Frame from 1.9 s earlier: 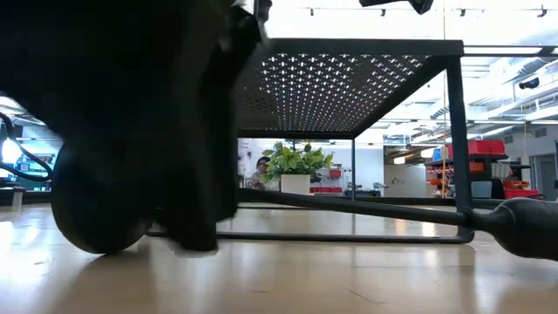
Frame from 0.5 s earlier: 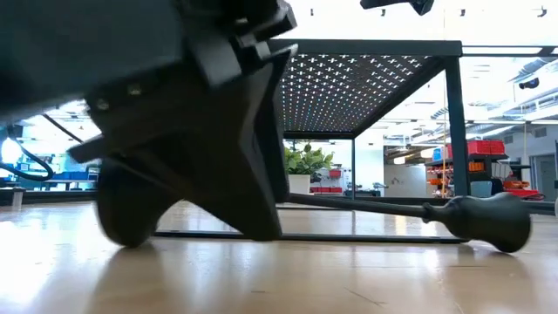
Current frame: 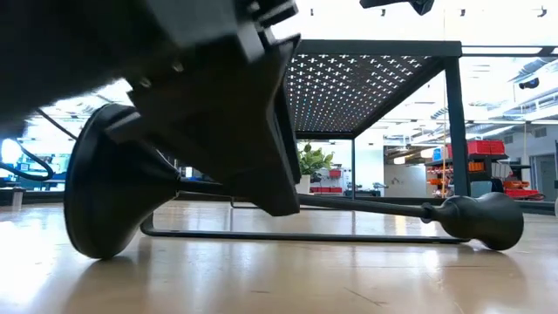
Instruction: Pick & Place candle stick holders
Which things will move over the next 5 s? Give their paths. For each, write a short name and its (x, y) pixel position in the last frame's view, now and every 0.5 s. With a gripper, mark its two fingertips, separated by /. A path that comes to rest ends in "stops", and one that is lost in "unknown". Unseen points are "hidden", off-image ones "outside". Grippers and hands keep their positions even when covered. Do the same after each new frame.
black candlestick holder: (291, 194) (312, 201) (266, 129) hidden hidden (70, 3) (155, 2) (194, 3) (232, 5) (229, 8) (230, 10)
robot's left gripper: (298, 185)/(296, 206) (269, 230)/(266, 242) (286, 134)/(286, 135) outside outside outside outside outside outside outside outside
robot's right gripper: outside/(361, 2) outside/(362, 4) outside/(363, 6) outside/(365, 6) outside outside outside stops

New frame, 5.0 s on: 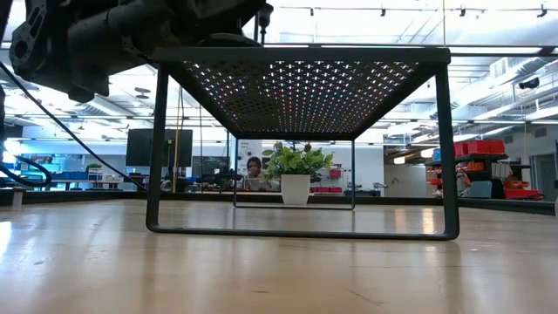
black candlestick holder: (230, 10) (235, 17) (237, 24) stops
robot's left gripper: outside (277, 4)/(277, 3) (280, 19)/(277, 9) (281, 12)/outside (261, 16)/outside (162, 5)/outside (86, 95)/(50, 62) outside outside outside outside

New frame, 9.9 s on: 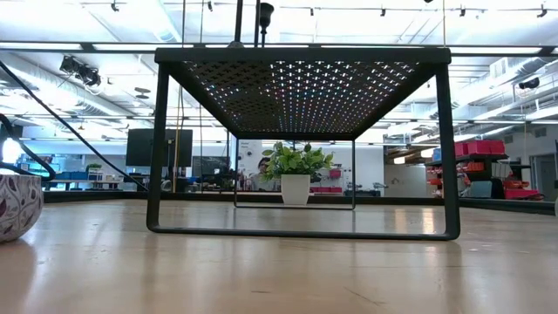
floral patterned ceramic bowl: (7, 207) (7, 207) (7, 207) (7, 207) (5, 178) (2, 106) hidden hidden hidden hidden hidden
robot's left gripper: outside outside outside (15, 239)/outside (30, 242)/outside outside outside outside outside outside outside

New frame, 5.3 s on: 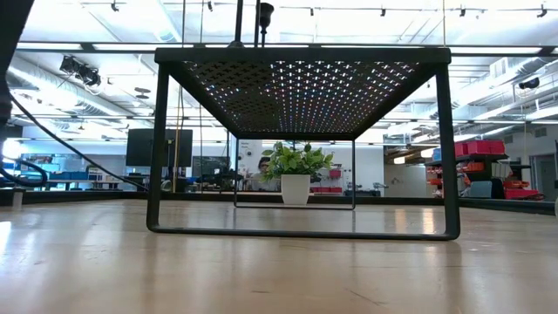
floral patterned ceramic bowl: hidden hidden hidden (294, 42) (285, 53) (283, 72) (286, 74) (289, 76) (294, 78) (301, 83) (306, 91)
robot's left gripper: outside (309, 3)/outside (299, 40)/(308, 23) (302, 55)/(306, 40) (297, 62)/(299, 49) (302, 82)/(301, 70) (316, 77)/(309, 66) (327, 79)/(316, 67) (344, 65)/(326, 54) (349, 84)/(331, 72) (360, 94)/(339, 83)
robot's right gripper: outside outside outside outside outside outside/(396, 11) outside/(395, 18) (404, 7)/(396, 24) (405, 16)/(398, 31) (403, 20)/(397, 34) (403, 24)/(398, 38)

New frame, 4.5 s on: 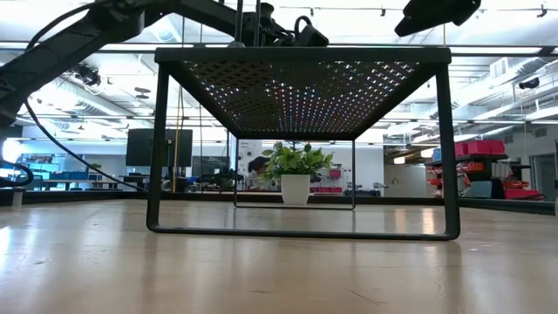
floral patterned ceramic bowl: (301, 83) (306, 91) (311, 98) (314, 101) stops
robot's left gripper: (349, 84)/(331, 72) (360, 94)/(339, 83) (361, 113)/(341, 102) (359, 124)/(339, 108) (358, 125)/(339, 109) (357, 125)/(339, 108) (358, 125)/(340, 108) (357, 126)/(339, 110) (356, 128)/(339, 110) (356, 129)/(337, 109) (359, 120)/(341, 100)

